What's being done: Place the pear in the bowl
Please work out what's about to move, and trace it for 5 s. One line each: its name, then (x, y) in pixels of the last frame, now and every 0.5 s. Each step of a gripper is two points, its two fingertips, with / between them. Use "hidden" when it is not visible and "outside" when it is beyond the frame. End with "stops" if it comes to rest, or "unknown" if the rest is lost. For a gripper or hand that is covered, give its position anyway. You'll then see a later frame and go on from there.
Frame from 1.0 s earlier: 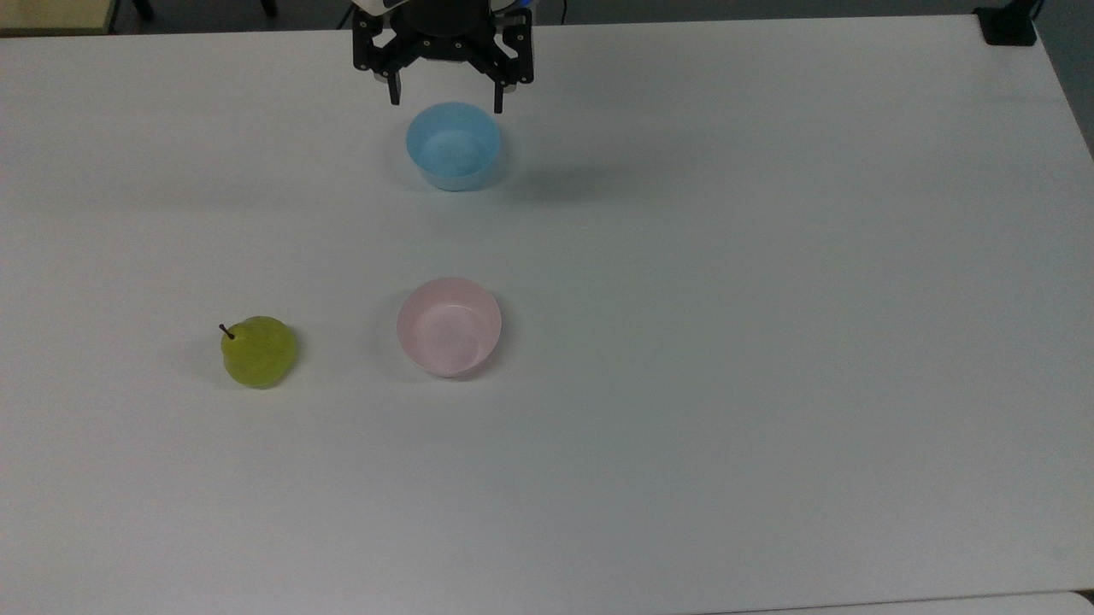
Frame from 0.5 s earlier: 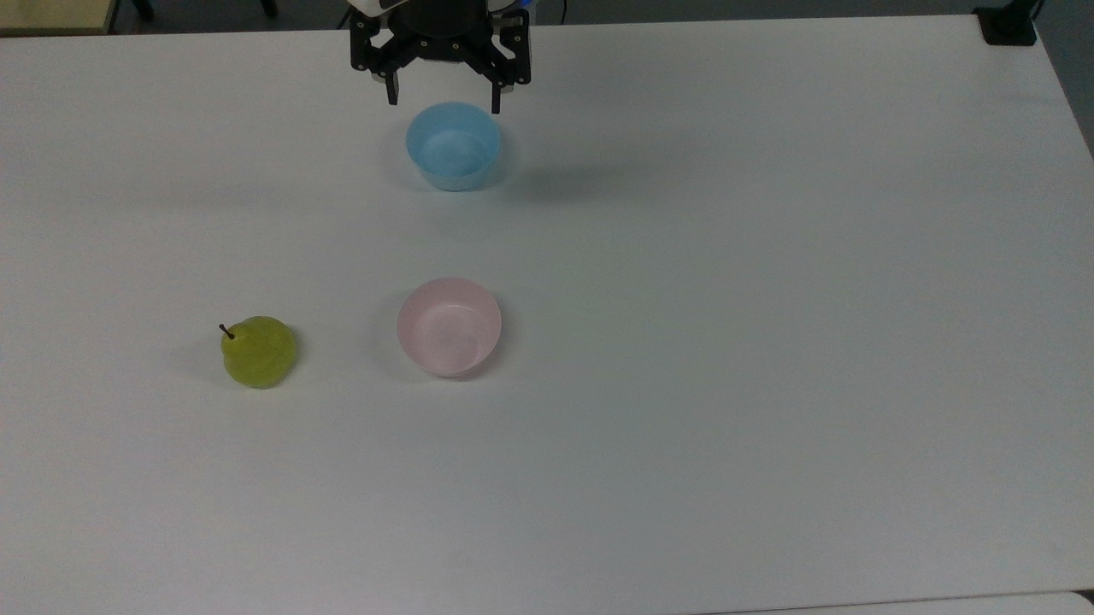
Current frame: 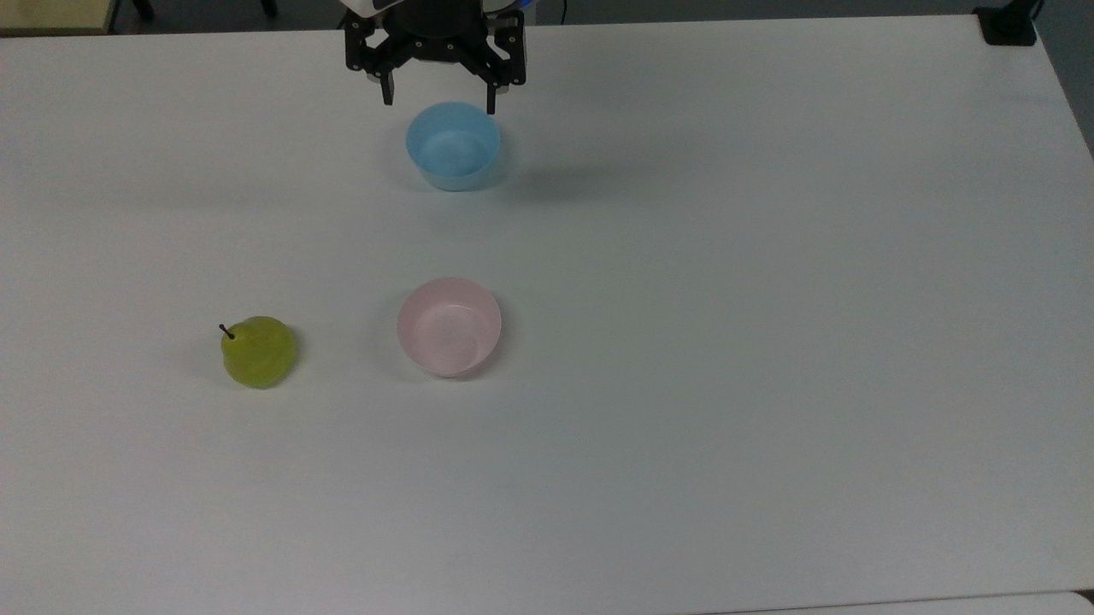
green pear: (258, 352) (258, 352) (258, 352) (258, 352) (258, 352) (248, 354) (224, 332) (279, 298) (387, 286) (433, 298) (443, 318)
gripper: (393, 99)/(485, 107) (304, 138)/(398, 139) (210, 225)/(299, 230) (188, 301)/(274, 308) (205, 350)/(286, 357) (219, 367)/(275, 372) (192, 346)/(252, 353) (232, 303)/(293, 311) (360, 292)/(419, 298) (412, 301)/(468, 305) (415, 327)/(469, 330)

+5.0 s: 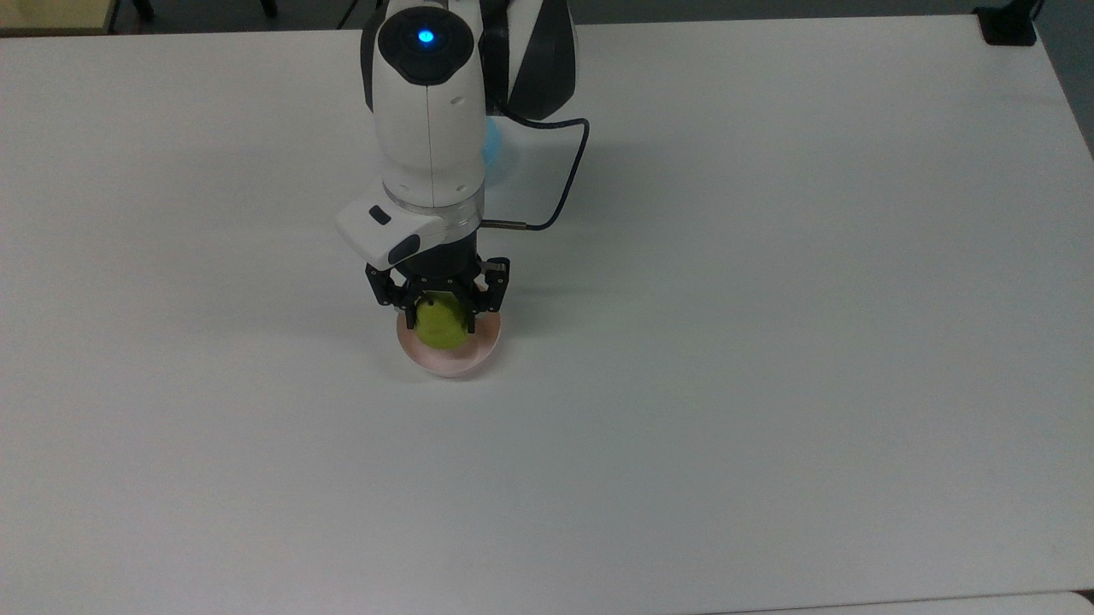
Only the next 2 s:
gripper: (415, 327)/(469, 330) (409, 334)/(477, 338) (394, 306)/(476, 312) (389, 163)/(479, 172) (411, 70)/(504, 79)

